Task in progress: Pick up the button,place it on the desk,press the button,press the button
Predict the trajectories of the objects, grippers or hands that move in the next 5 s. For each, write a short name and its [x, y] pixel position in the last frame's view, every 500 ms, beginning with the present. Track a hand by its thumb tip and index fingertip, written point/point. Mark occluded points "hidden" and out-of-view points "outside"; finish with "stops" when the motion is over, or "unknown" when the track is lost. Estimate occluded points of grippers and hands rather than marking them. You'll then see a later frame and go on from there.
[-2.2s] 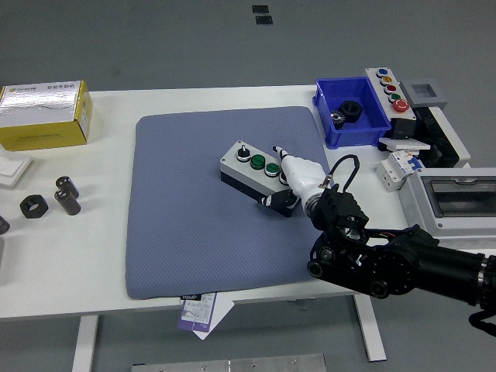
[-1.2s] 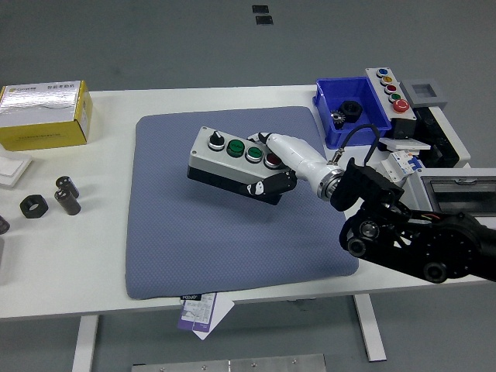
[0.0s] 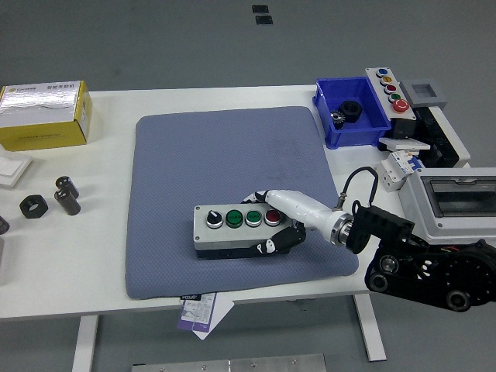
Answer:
white and black robot hand: [250, 249]/[243, 202] [254, 232]/[241, 188] [272, 174]/[255, 150] [290, 180]/[269, 153] [295, 212]/[275, 187] [287, 235]/[272, 212] [287, 243]/[274, 219] [279, 199]/[266, 176] [263, 179]/[258, 158] [296, 159]/[299, 143] [352, 138]/[334, 137]

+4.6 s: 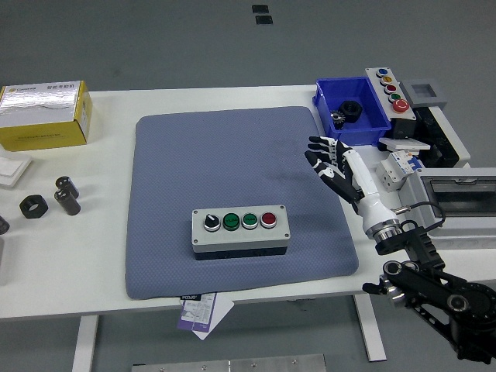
grey push-button control box: [241, 232] [241, 232] [241, 232] [241, 232] [241, 232] [241, 232] [241, 232] [241, 232] [241, 232] [255, 195] [257, 183]
white and black robot hand: [305, 153]/[309, 139] [363, 134]/[340, 136] [412, 115]/[385, 119] [401, 108]/[370, 112] [375, 119]/[341, 128] [360, 121]/[325, 133] [369, 116]/[330, 126] [388, 111]/[353, 120] [397, 114]/[378, 118] [402, 131]/[387, 111] [378, 115]/[381, 105]
human hand: outside outside outside outside outside outside outside outside [154, 124]/[150, 152] [229, 148]/[219, 182] [131, 52]/[123, 69]

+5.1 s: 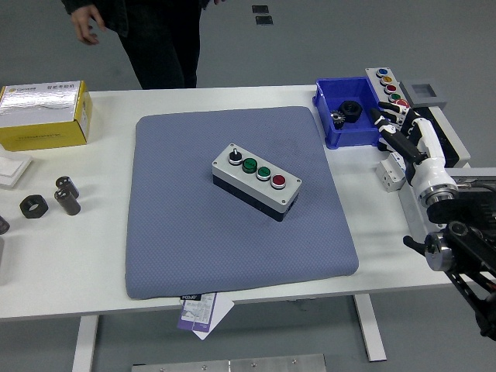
grey push-button control box: [257, 182] [257, 182] [257, 182] [257, 182] [257, 182] [257, 182] [257, 182] [258, 181] [257, 167] [216, 207] [228, 226]
white and black robot hand: [372, 110]/[379, 104] [274, 140]/[300, 98] [284, 115]/[329, 43] [265, 139]/[295, 64] [250, 188]/[270, 126] [245, 205]/[265, 149] [252, 210]/[272, 156] [259, 207]/[278, 160] [262, 194]/[281, 150] [235, 231]/[227, 177] [244, 247]/[238, 198]

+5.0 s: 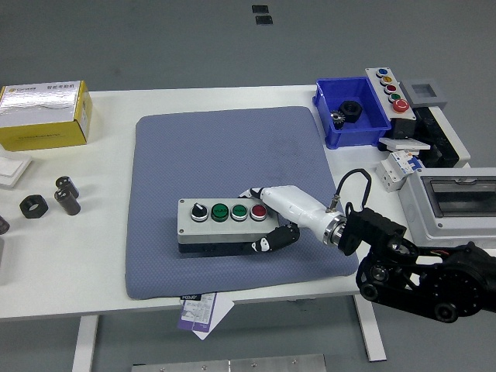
grey push-button control box: [228, 226] [233, 230] [234, 226] [236, 227] [237, 226] [241, 224] [245, 222] [250, 221] stops
white and black robot hand: [244, 247]/[238, 198] [249, 251]/[245, 201] [249, 246]/[245, 199] [253, 244]/[243, 191] [254, 243]/[244, 189] [257, 242]/[248, 187] [260, 238]/[254, 183] [262, 231]/[257, 180] [261, 215]/[259, 165] [282, 179]/[277, 124] [299, 192]/[284, 153]

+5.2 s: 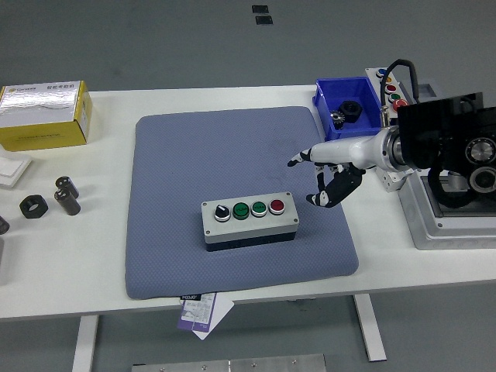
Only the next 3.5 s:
white and black robot hand: [306, 198]/[288, 165] [284, 215]/[260, 198] [277, 229]/[257, 208] [280, 203]/[257, 181] [291, 135]/[286, 105] [362, 149]/[350, 133] [394, 125]/[374, 126] [402, 119]/[381, 119]

